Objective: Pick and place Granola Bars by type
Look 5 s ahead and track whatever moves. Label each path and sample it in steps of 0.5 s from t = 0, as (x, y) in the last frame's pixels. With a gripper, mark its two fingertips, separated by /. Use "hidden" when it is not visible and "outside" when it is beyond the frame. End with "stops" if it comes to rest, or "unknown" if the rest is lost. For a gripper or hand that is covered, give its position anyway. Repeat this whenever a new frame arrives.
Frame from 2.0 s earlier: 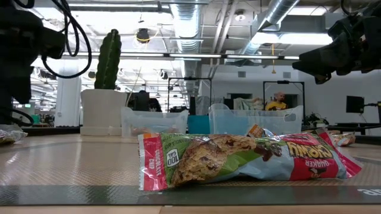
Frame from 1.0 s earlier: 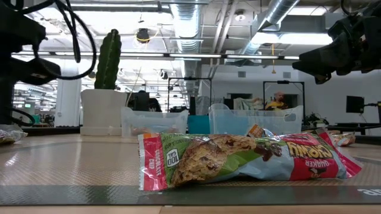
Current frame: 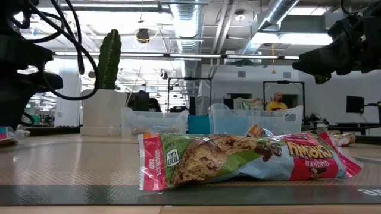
red and blue granola bar: (8, 135) (18, 134) (13, 131) (103, 70) (156, 34) (188, 38) (233, 61) (243, 95) (237, 112) (232, 129) (230, 132)
robot's left gripper: (7, 131)/outside (17, 141)/outside outside (97, 70)/(96, 70) (166, 29)/(166, 28) (192, 31)/(192, 30) (240, 62)/(240, 62) (242, 96)/(242, 96) (235, 99)/(237, 101) (235, 98)/(238, 101) (237, 89)/(239, 93)

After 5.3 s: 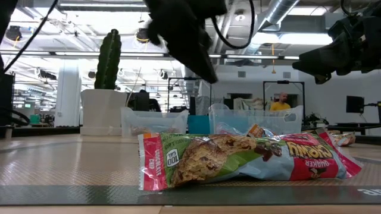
Chewy chocolate chip granola bar: (249, 159) (249, 159) (249, 159) (249, 159) (249, 159) (249, 159) (251, 147) (256, 117) (262, 87) (261, 28) (243, 57)
robot's left gripper: (215, 81)/(213, 81) (155, 60)/(140, 45) (146, 28)/outside (228, 79)/(236, 64) (224, 120)/(230, 117) (221, 153)/(232, 155) (215, 155)/(221, 158) (218, 159)/(218, 159) (231, 92)/(231, 90) (249, 32)/(250, 31) (236, 62)/(237, 62)

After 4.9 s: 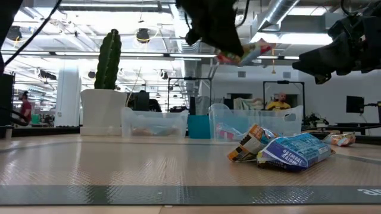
Chewy chocolate chip granola bar: (245, 53) (235, 70) (239, 99) (244, 129) (245, 134) stops
robot's left gripper: (239, 55)/(240, 55) (228, 73)/(229, 73) (240, 86)/(241, 86) (236, 107)/(238, 108) (236, 101)/(240, 101) (211, 71)/(209, 67) (226, 59)/(228, 49) (228, 114)/(243, 105) (241, 130)/(270, 118) (243, 145)/(267, 139) (255, 146)/(259, 145)

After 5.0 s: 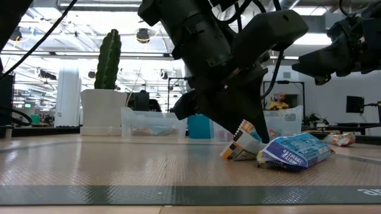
orange and white snack bar: (249, 142) (218, 113) (188, 84) (160, 70) (141, 77) (138, 84) (146, 94) (155, 118) (156, 130) stops
robot's left gripper: (255, 146)/(259, 145) (248, 128)/(249, 128) (194, 78)/(194, 78) (162, 70)/(162, 70) (144, 78)/(145, 78) (140, 84)/(140, 84) (149, 90)/(149, 90) (156, 108)/(156, 108) (155, 107)/(158, 109) (161, 84)/(164, 83) (151, 57)/(149, 50)

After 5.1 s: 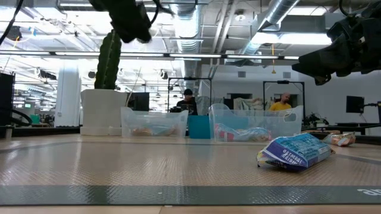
robot's left gripper: (151, 41)/(146, 32) (94, 61)/(84, 51) (84, 57)/(74, 48) (90, 42)/(81, 34) (93, 41)/(86, 34) (92, 45)/(85, 40) stops
robot's right gripper: (298, 62)/(292, 68) (298, 62)/(292, 68) (298, 62)/(292, 69) (298, 62)/(292, 68) (298, 62)/(292, 68) (298, 62)/(292, 69) (298, 62)/(292, 69) (298, 61)/(292, 68) (296, 49)/(291, 62) (299, 60)/(294, 72) (322, 61)/(296, 65)

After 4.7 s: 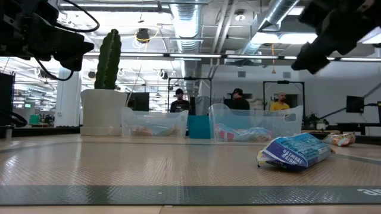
blue oatmeal raisin bar: (295, 152) (295, 152) (295, 152) (295, 152) (294, 151) (293, 149) (288, 148) (279, 134) (228, 69) (204, 43) (213, 58)
robot's right gripper: (303, 57)/(293, 67) (327, 67)/(296, 69) (309, 101)/(273, 95) (324, 145)/(282, 133) (330, 151)/(292, 140) (316, 160)/(299, 154) (307, 146)/(292, 141) (298, 132)/(287, 129) (236, 66)/(231, 65) (208, 41)/(209, 41) (224, 67)/(226, 66)

